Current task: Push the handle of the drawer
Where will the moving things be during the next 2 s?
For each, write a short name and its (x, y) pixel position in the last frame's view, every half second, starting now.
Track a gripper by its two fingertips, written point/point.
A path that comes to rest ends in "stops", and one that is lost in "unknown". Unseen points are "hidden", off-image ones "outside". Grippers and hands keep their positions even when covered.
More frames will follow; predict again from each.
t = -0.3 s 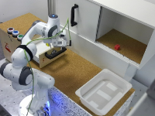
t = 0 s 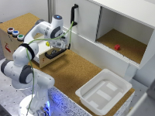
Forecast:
gripper: (61, 47)/(52, 45) (65, 49)/(58, 44) (66, 51)/(59, 46) (66, 54)/(59, 49) (66, 55)/(60, 50)

